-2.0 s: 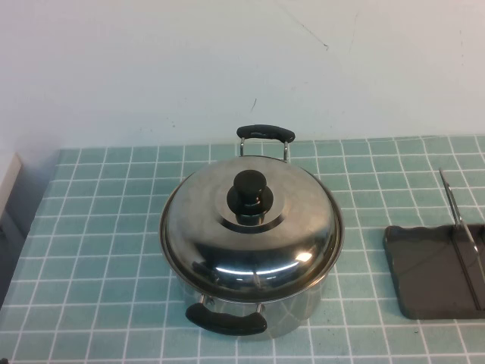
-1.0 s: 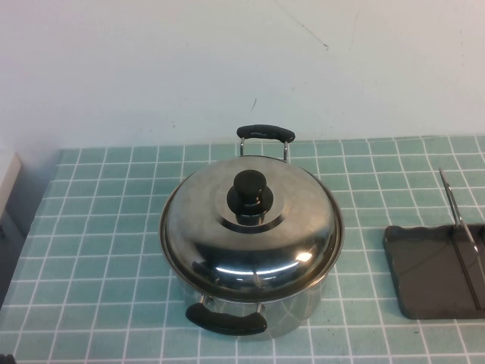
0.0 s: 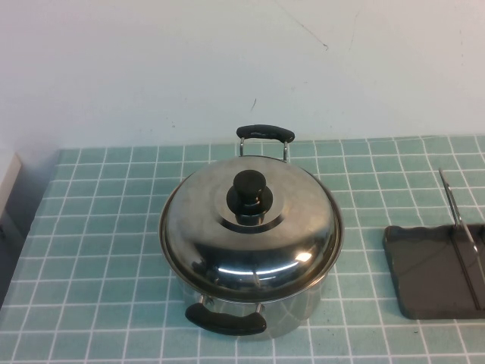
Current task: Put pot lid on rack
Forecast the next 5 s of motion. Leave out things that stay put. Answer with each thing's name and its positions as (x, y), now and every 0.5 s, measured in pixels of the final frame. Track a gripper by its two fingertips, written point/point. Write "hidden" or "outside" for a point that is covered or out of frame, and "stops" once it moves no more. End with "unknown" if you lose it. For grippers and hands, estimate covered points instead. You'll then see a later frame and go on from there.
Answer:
steel pot lid with black knob: (251, 226) (251, 226) (251, 226) (251, 226) (260, 179) (291, 180) (327, 196) (358, 212) (357, 214) (390, 197) (441, 157)
robot's left gripper: outside (163, 170)/(199, 186) (238, 155)/(278, 170) (256, 171)/(281, 180) (240, 98)/(268, 108) (291, 135)/(314, 141) (333, 153)/(351, 160) (331, 125)/(351, 134) (334, 128)/(354, 139) (351, 139)/(373, 152) (328, 140)/(370, 166)
robot's right gripper: outside outside outside outside outside outside outside outside (456, 205)/(461, 216) (423, 158)/(424, 164) (452, 137)/(458, 132)

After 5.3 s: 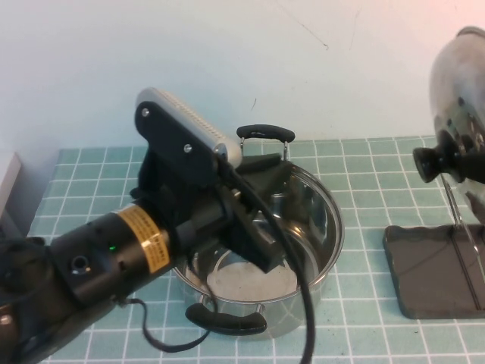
steel pot lid with black knob: (471, 133) (468, 177) (480, 212) (480, 213) stops
robot's left gripper: (284, 162)/(289, 165) (242, 176)/(242, 176) (234, 184)/(234, 184) (159, 201)/(159, 201) (5, 284)/(5, 285) outside stops
robot's right gripper: (482, 158)/outside (459, 185)/(467, 182) (451, 200)/(469, 192) outside outside outside outside outside outside stops

